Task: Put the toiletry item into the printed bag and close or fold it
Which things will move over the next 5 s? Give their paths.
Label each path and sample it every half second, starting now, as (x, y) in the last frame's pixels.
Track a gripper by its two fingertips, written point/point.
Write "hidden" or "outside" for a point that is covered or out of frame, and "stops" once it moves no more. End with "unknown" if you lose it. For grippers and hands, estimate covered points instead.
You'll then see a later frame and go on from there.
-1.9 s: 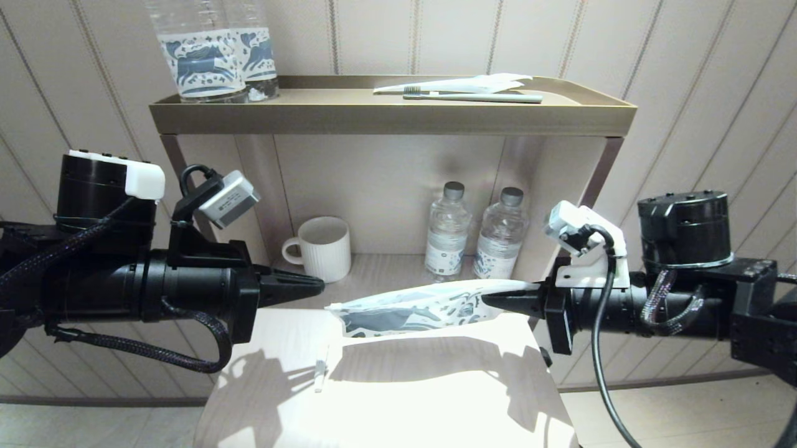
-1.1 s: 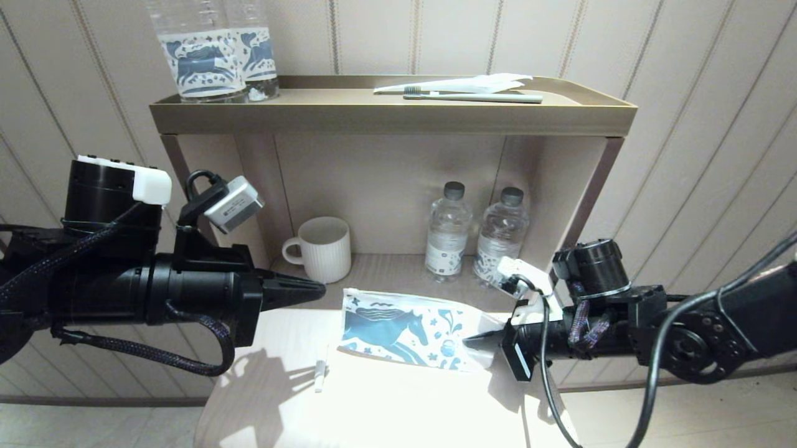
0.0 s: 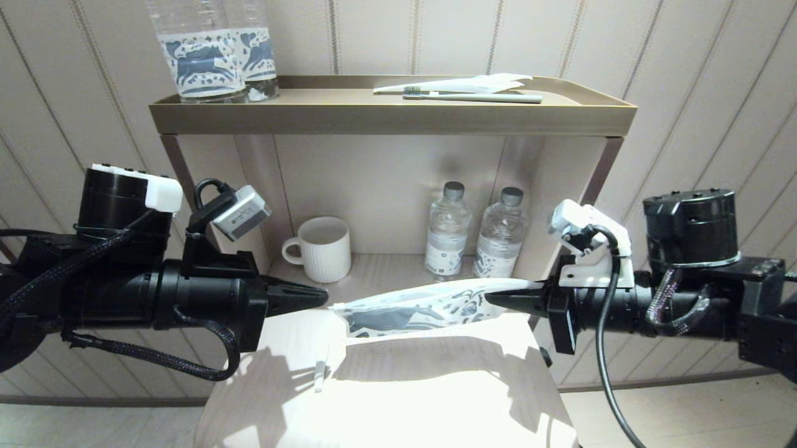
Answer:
blue and white printed bag: (428, 307) (436, 293) (438, 296) (438, 299) (434, 305) (424, 321) (416, 335) (414, 343) (430, 317) (433, 307) (430, 315)
robot's left gripper: (328, 303)/(329, 304) (314, 289)/(315, 290) (309, 294)/(309, 295) (312, 310)/(313, 311) (307, 311)/(317, 332) (307, 297)/(325, 338) (315, 298)/(336, 351) (321, 301)/(345, 360) (317, 290)/(343, 349) (311, 287)/(337, 346) (327, 304)/(351, 371)
robot's right gripper: (486, 299)/(487, 297) (495, 282)/(496, 281) (496, 285)/(497, 283) (495, 285)/(496, 284) (495, 287)/(496, 285) (488, 303)/(488, 301) (481, 315)/(481, 313) (477, 317)/(478, 315) (487, 297)/(488, 295) (491, 291)/(492, 289) (487, 297)/(487, 295)

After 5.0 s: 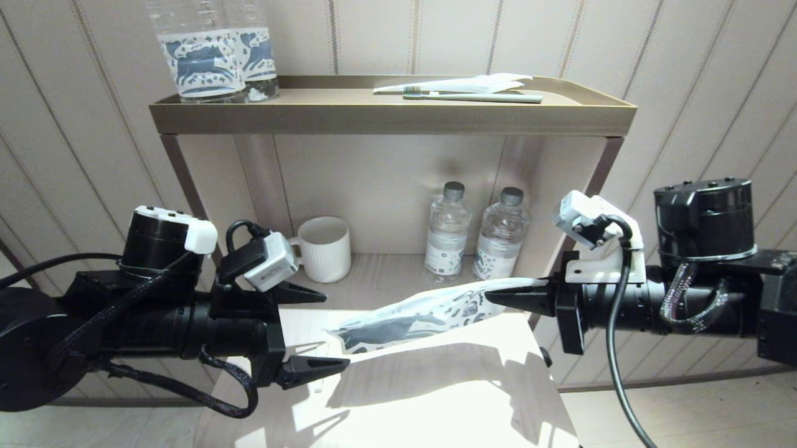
blue and white printed bag: (430, 315) (421, 324) (412, 332) (414, 332) (414, 336) (408, 353) (401, 344) (393, 335) (378, 321) (372, 314) (371, 312)
robot's left gripper: (327, 304)/(351, 371) (340, 317)/(364, 389) (346, 332)/(360, 374) (352, 351)/(353, 353) (352, 351)/(352, 352) (352, 352)/(352, 353) (351, 349)/(352, 351) (338, 333)/(338, 334) (324, 313)/(324, 315) (326, 305)/(327, 306) (326, 305)/(327, 306)
robot's right gripper: (487, 297)/(487, 295) (483, 306)/(484, 305) (480, 312)/(481, 310) (480, 314)/(481, 312) (480, 320)/(481, 317) (477, 329)/(484, 308) (473, 333)/(489, 291) (474, 325)/(496, 279) (468, 334)/(493, 287) (425, 380)/(466, 322) (403, 397)/(452, 337)

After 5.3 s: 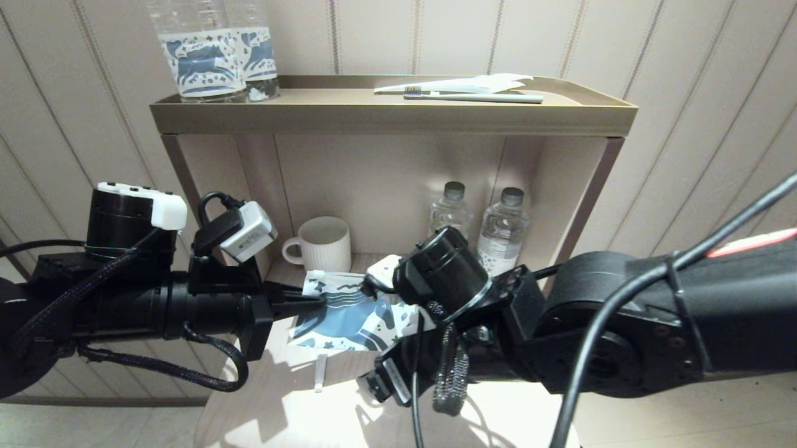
blue and white printed bag: (371, 312) (367, 308) (365, 306) (360, 301) (358, 299) (359, 299) (361, 301) (366, 305) (370, 310) (374, 315) (376, 320)
small white toothpaste tube: (320, 372) (320, 372) (320, 372) hidden hidden hidden hidden hidden hidden (467, 285) (456, 287)
robot's left gripper: (326, 305)/(327, 306) (322, 303)/(322, 304) (322, 304)/(322, 305) (322, 304)/(322, 305) (323, 308)/(323, 309) (323, 307)/(324, 308) (323, 308)/(324, 310) (325, 311)/(325, 312) (330, 314)/(331, 315) (336, 321)/(337, 322) (345, 331)/(345, 333)
robot's right gripper: (358, 388)/(416, 337) (322, 400)/(381, 348) (305, 400)/(365, 348) (292, 386)/(353, 339) (291, 389)/(350, 342) (310, 379)/(334, 359) (322, 369)/(325, 366) (379, 387)/(381, 384) (476, 350)/(478, 347) (479, 307)/(482, 305) (468, 294)/(470, 292)

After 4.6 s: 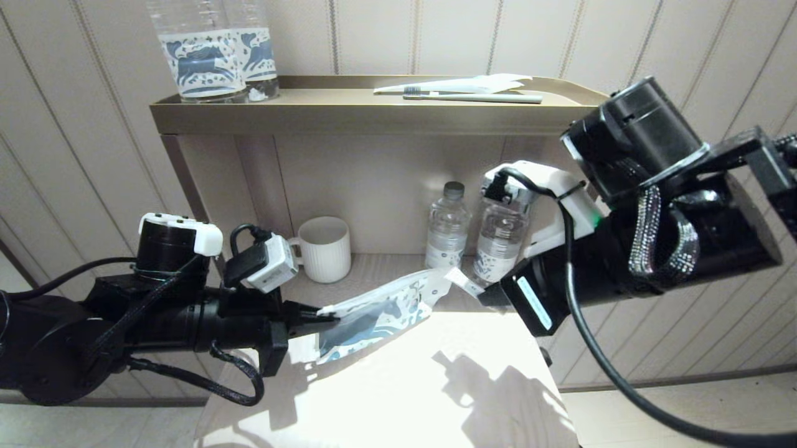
blue and white printed bag: (375, 316) (376, 321) (378, 329) (381, 332) (387, 335) (384, 344) (376, 344) (368, 336) (361, 337) (356, 340) (355, 347)
small white toothpaste tube: (467, 285) (453, 287) (447, 307) (449, 313) (468, 326) (465, 329) (454, 330) (441, 335) (424, 339) (411, 336) (407, 327)
robot's left gripper: (341, 324)/(341, 326) (345, 332)/(345, 334) (346, 341)/(347, 343) (349, 349)/(349, 350) (349, 352)/(349, 354) (354, 366)/(354, 368) (356, 368)/(356, 370) (357, 369)/(357, 371) (360, 371)/(361, 373) (366, 382)/(366, 384) (371, 385)/(371, 387)
robot's right gripper: (481, 302)/(484, 300) (464, 297)/(466, 294) (451, 323)/(453, 321) (447, 319)/(449, 317) (473, 336)/(475, 333) (468, 337)/(470, 335) (458, 340)/(460, 337) (445, 344)/(448, 341) (416, 349)/(418, 347) (419, 345)/(421, 343) (409, 331)/(411, 329)

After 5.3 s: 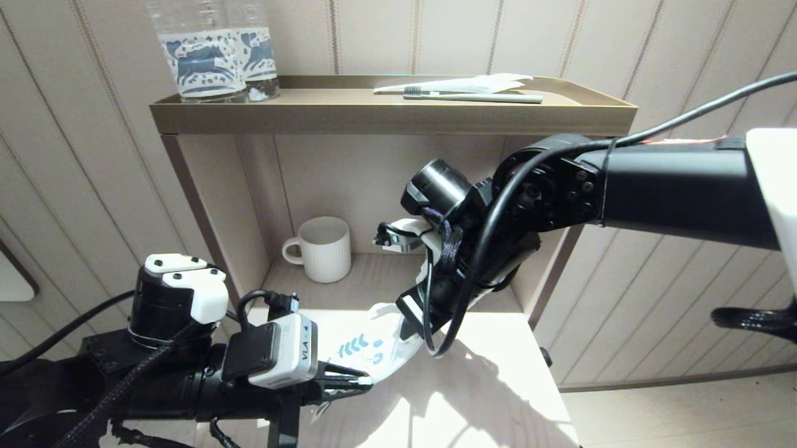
blue and white printed bag: (356, 348) (358, 347) (360, 331) (362, 314) (365, 307) (367, 310) (369, 319) (371, 326) (371, 327) (371, 322) (372, 313)
robot's left gripper: (375, 391)/(375, 394) (377, 387)/(378, 389) (374, 347)/(374, 349) (359, 314)/(359, 315) (359, 299)/(360, 300) (363, 303)/(363, 304) (363, 311)/(363, 312) stops
robot's right gripper: (401, 339)/(418, 326) (393, 343)/(431, 313) (445, 341)/(489, 299) (476, 315)/(495, 298) (487, 283)/(490, 281) (478, 312)/(488, 284) (451, 315)/(462, 271) (424, 312)/(438, 266) (403, 325)/(416, 278) (395, 325)/(403, 298) (400, 316)/(400, 314)

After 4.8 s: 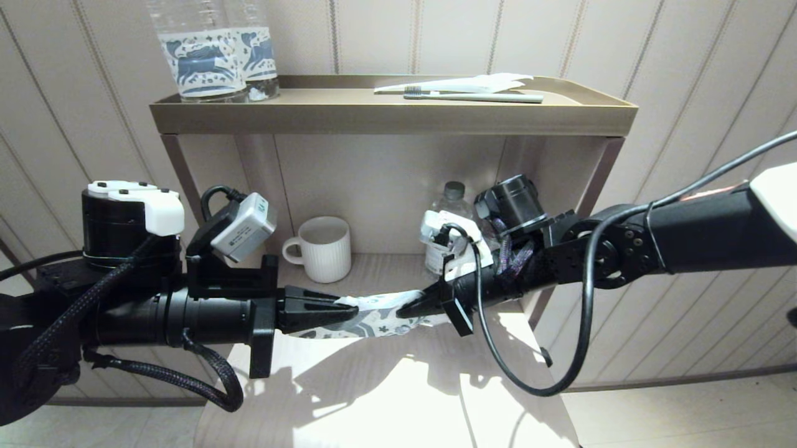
blue and white printed bag: (370, 315) (375, 311) (374, 314) (376, 322) (379, 329) stops
robot's left gripper: (361, 315)/(361, 317) (362, 315)/(363, 317) (347, 286)/(360, 320) (340, 289)/(356, 344) (341, 283)/(351, 362) (355, 268)/(364, 352) (362, 279)/(367, 366) (364, 271)/(370, 358) (364, 280)/(369, 368) (364, 291)/(367, 356) (362, 325)/(362, 328)
robot's right gripper: (399, 314)/(399, 312) (399, 316)/(400, 314) (399, 316)/(400, 313) (402, 328)/(402, 325) (410, 332)/(410, 329) (420, 335)/(420, 333) (413, 336)/(414, 333) (405, 335)/(405, 333) stops

